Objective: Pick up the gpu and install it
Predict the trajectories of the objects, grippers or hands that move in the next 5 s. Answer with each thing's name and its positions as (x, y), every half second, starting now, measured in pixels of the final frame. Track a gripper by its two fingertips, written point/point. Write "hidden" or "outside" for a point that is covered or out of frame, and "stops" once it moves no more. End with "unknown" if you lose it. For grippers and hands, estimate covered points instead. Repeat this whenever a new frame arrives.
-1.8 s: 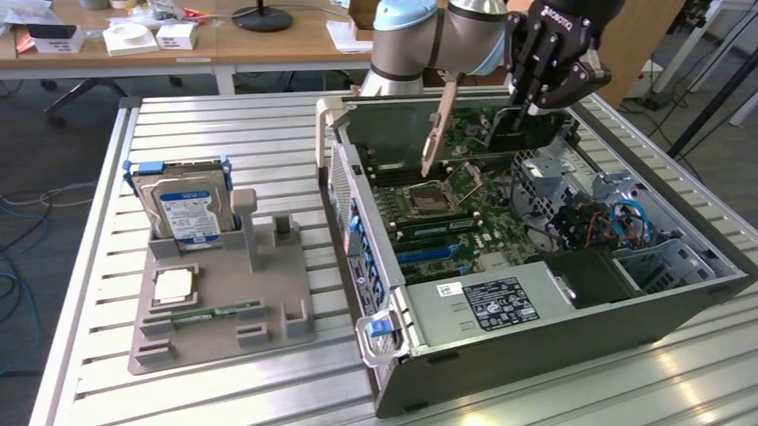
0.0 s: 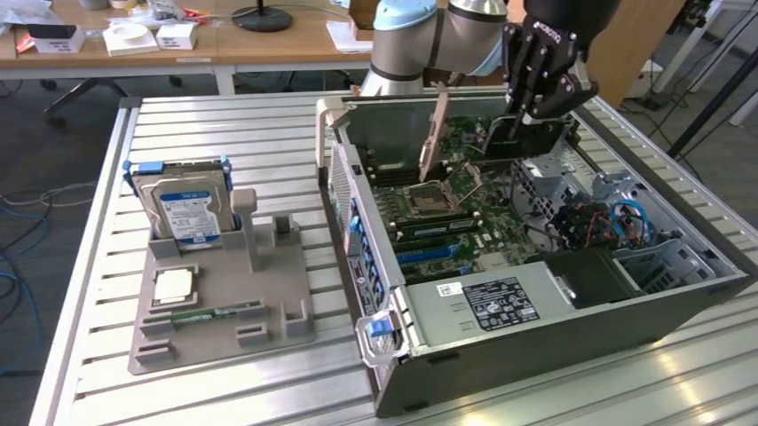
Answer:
graphics card with metal bracket: (491, 137) (489, 142) (487, 145) (487, 146) (486, 148) (484, 154) (481, 159) (480, 163) (478, 168) (476, 172) (474, 176)
gripper: (507, 126)/(514, 135) (504, 132)/(510, 141) (502, 136)/(509, 145) (502, 136)/(509, 145) (502, 137)/(508, 146) (499, 143)/(505, 152) (497, 149)/(503, 157) (495, 152)/(502, 161) (493, 157)/(499, 166) (491, 162)/(497, 171) (490, 166)/(495, 175)

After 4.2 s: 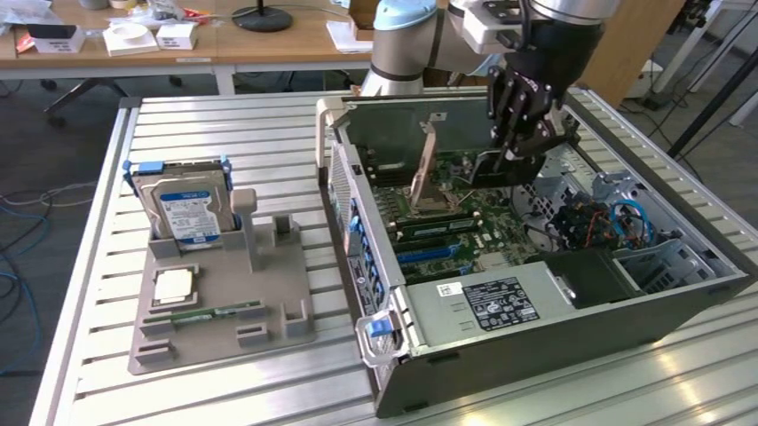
graphics card with metal bracket: (477, 169) (475, 174) (473, 178) (470, 182) (469, 185) (467, 189) (465, 192) (464, 193) (463, 195) (462, 198) (460, 202)
gripper: (493, 159)/(498, 168) (491, 164)/(496, 173) (489, 168)/(494, 177) (487, 172)/(492, 181) (485, 176)/(491, 185) (483, 180)/(488, 189) (481, 183)/(487, 192) (481, 184)/(486, 193) (480, 186)/(485, 195) (479, 190)/(484, 198) (477, 193)/(483, 202)

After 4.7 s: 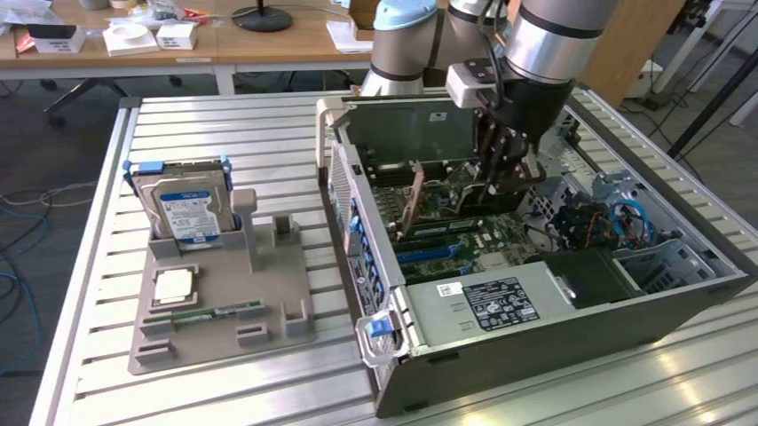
graphics card with metal bracket: (461, 200) (460, 203) (459, 205) (459, 207) (458, 208) (457, 210) (455, 211) (455, 212) stops
gripper: (478, 191)/(483, 200) (477, 194)/(482, 203) (476, 197)/(481, 206) (475, 198)/(480, 207) (474, 200)/(479, 209) (473, 202)/(478, 211) (471, 205)/(476, 214) stops

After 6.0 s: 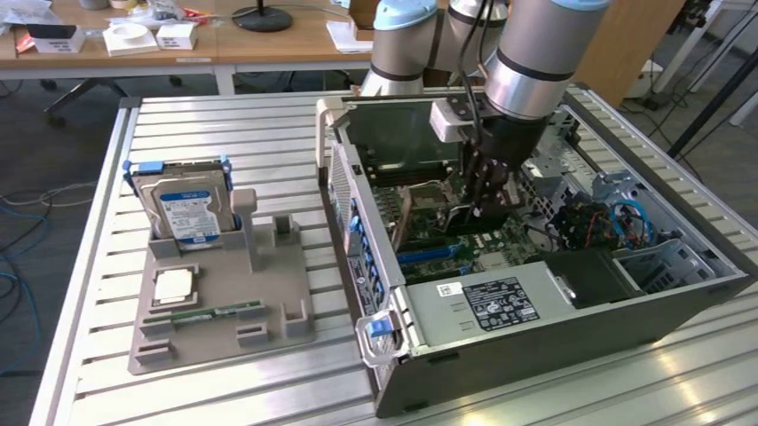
graphics card with metal bracket: (449, 219) (448, 219) (447, 220) (445, 221) (443, 222) (442, 223) (441, 224) (438, 225) stops
gripper: (465, 212)/(470, 221) (464, 213)/(469, 222) (463, 213)/(467, 222) (460, 214)/(465, 223) (459, 215)/(463, 224) (458, 217)/(462, 226) (456, 217)/(460, 226) (453, 217)/(457, 226) stops

